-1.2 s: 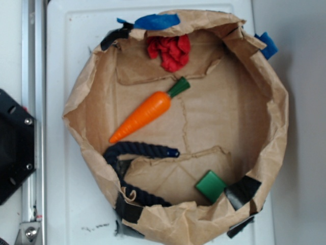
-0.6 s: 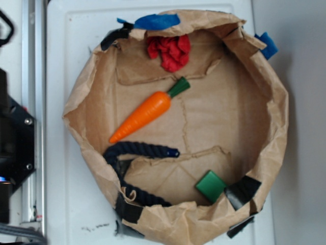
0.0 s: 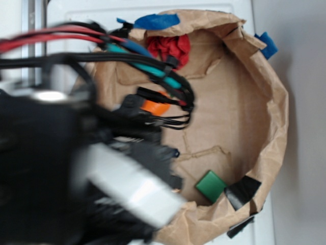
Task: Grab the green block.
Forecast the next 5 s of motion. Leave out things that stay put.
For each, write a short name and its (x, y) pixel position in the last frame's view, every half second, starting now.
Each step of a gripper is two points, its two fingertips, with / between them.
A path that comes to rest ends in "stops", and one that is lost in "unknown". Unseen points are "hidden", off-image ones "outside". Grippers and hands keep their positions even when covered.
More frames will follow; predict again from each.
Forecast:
robot gripper: (104, 204)/(166, 181) (149, 170)/(211, 137) (190, 140)/(242, 114) (192, 129)/(236, 108) (153, 168)/(199, 153) (157, 178)/(200, 164) (161, 188)/(201, 174) (154, 181)/(191, 165) (156, 176)/(193, 158) (173, 185)/(211, 169) (184, 191)/(220, 177)

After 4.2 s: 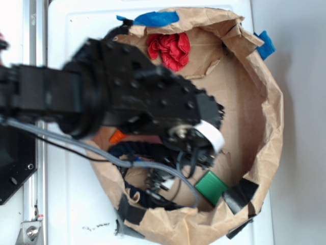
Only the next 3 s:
green block: (211, 186) (213, 189) (214, 191) (217, 192) (226, 193) (222, 191) (208, 181)
robot gripper: (167, 181)/(205, 164) (177, 188)/(214, 172) (188, 194)/(224, 180) (198, 197)/(233, 184) (209, 193)/(240, 182) (205, 190)/(236, 179) (189, 179)/(223, 167)

